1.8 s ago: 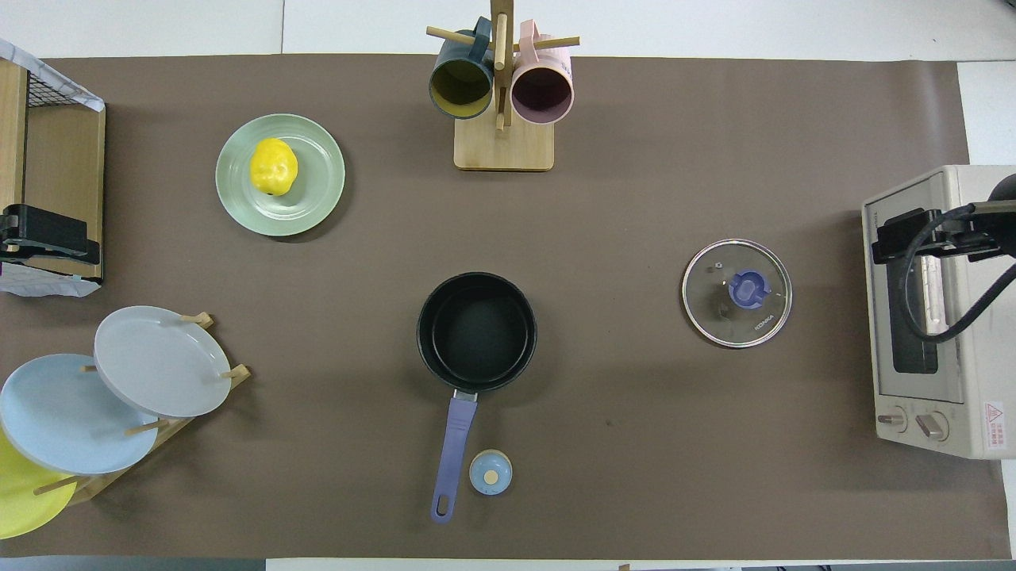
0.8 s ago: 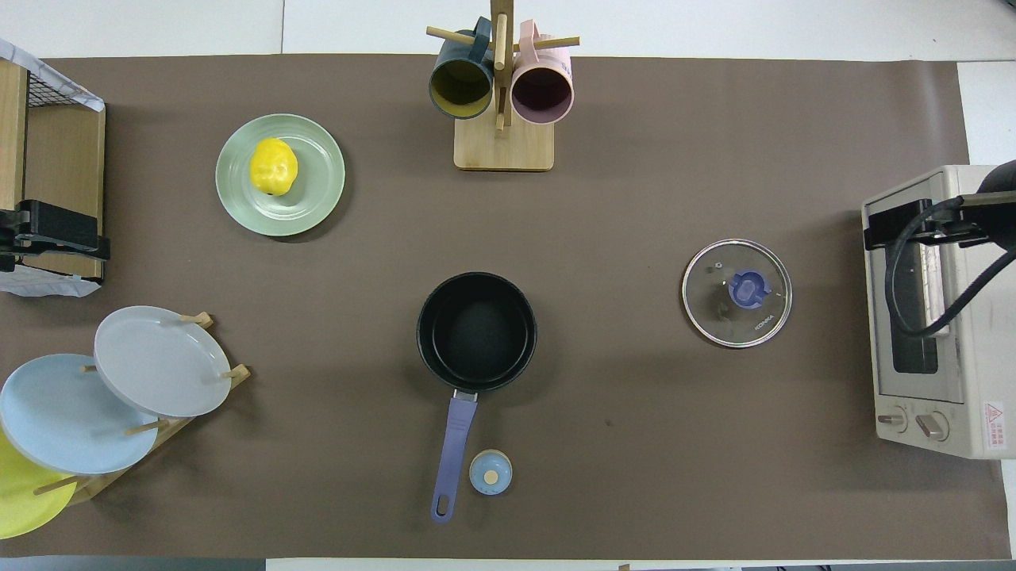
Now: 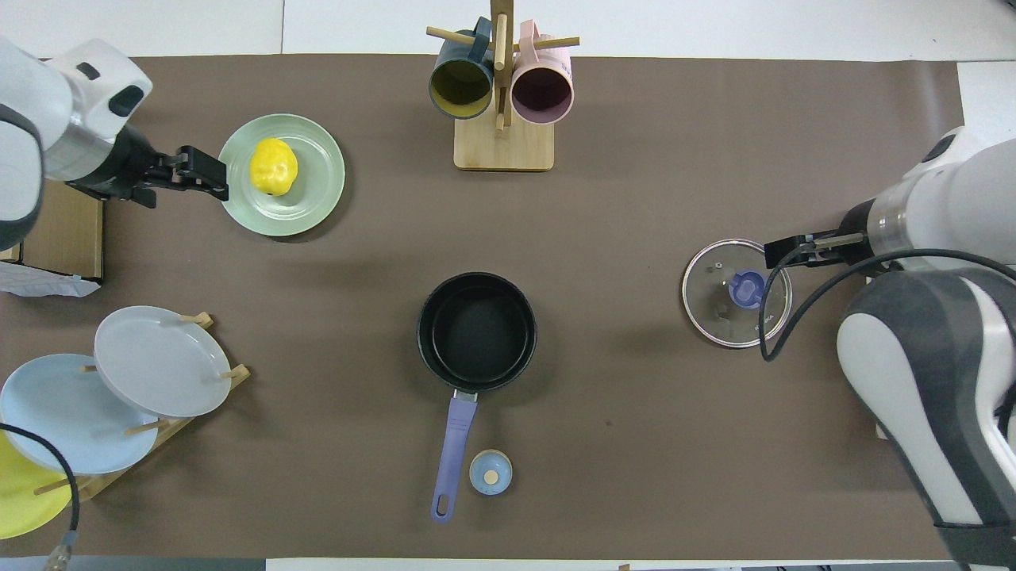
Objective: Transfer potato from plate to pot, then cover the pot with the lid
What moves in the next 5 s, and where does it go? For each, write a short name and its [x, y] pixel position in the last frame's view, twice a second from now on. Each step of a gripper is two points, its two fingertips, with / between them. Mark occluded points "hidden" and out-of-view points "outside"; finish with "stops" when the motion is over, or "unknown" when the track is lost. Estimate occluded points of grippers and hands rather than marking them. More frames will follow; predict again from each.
yellow potato: [273, 167] [273, 167] [273, 167] [272, 167] [242, 172] [293, 235] [449, 326] [462, 339] [470, 350] hidden hidden
glass lid with blue knob: [737, 293] [737, 293] [737, 293] [736, 294] [731, 291] [716, 276] [691, 268] [681, 269] [672, 270] [660, 269] [634, 272]
robot's left gripper: [259, 181]/[198, 187] [289, 162]/[232, 166] [289, 153]/[233, 157] [291, 160]/[244, 163] [267, 152]/[229, 158] [325, 232]/[277, 246] [473, 307]/[431, 317] [489, 309]/[451, 315] [495, 332]/[458, 334] [499, 342]/[462, 344] [500, 330]/[441, 332]
robot's right gripper: [820, 259]/[752, 268] [786, 258]/[728, 272] [772, 275]/[717, 288] [764, 278]/[717, 292] [758, 281]/[721, 292] [743, 245]/[701, 261] [716, 246]/[674, 262] [710, 247]/[668, 262] [699, 249]/[655, 263] [680, 249]/[635, 262] [672, 250]/[627, 261]

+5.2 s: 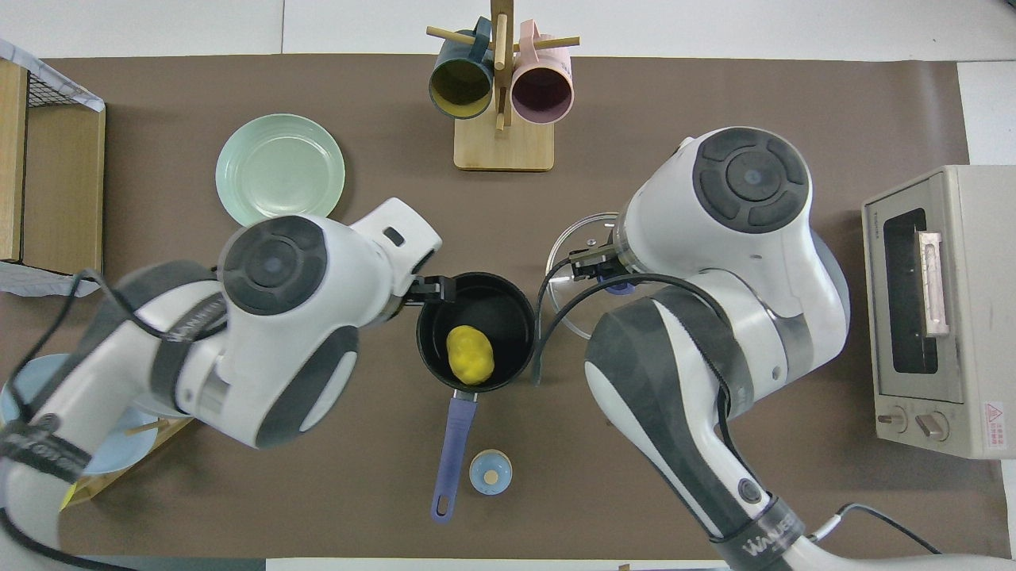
glass lid with blue knob: [611, 278] [491, 323] [475, 328] stops
robot's left gripper: [436, 292]/[370, 295] [198, 257]/[117, 254] [143, 256]/[62, 252] [120, 256]/[30, 251] [145, 284]/[58, 277] [126, 269]/[37, 264] [135, 273]/[47, 268] [130, 263]/[41, 259] [133, 250]/[45, 246] stops
robot's right gripper: [641, 260]/[594, 269] [505, 309]/[457, 314] [489, 311]/[444, 318] [494, 316]/[450, 321] [496, 319]/[452, 324] [495, 319]/[452, 324] [501, 315]/[441, 323] [519, 297]/[454, 302] [674, 240]/[595, 242] [849, 261]/[753, 266] [908, 273]/[812, 275]

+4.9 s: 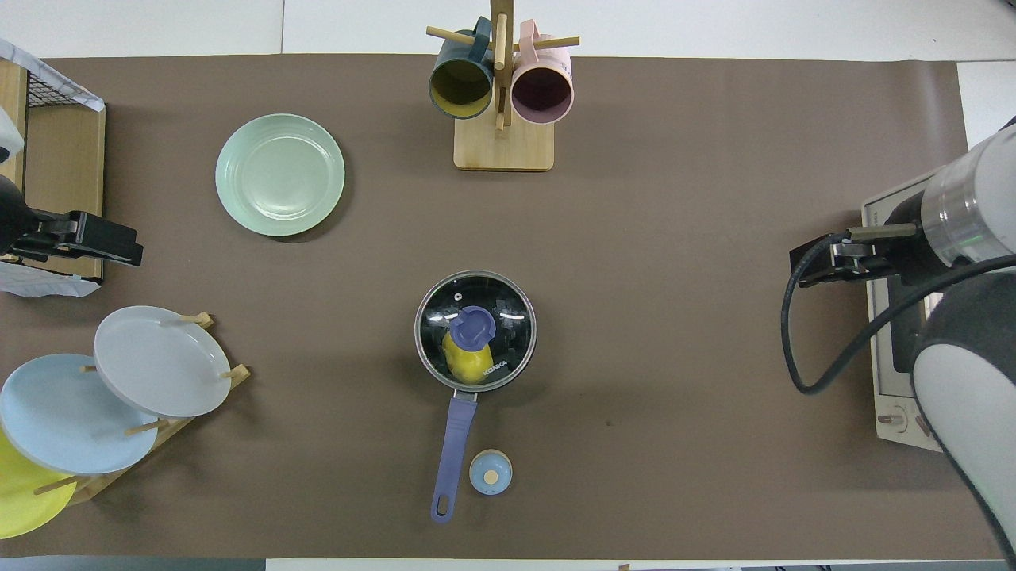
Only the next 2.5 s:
robot's right gripper: [901, 274]/[805, 276] [929, 268]/[833, 267] [945, 266]/[848, 264] [947, 266]/[851, 264] [951, 266]/[855, 263] [966, 266]/[869, 261]

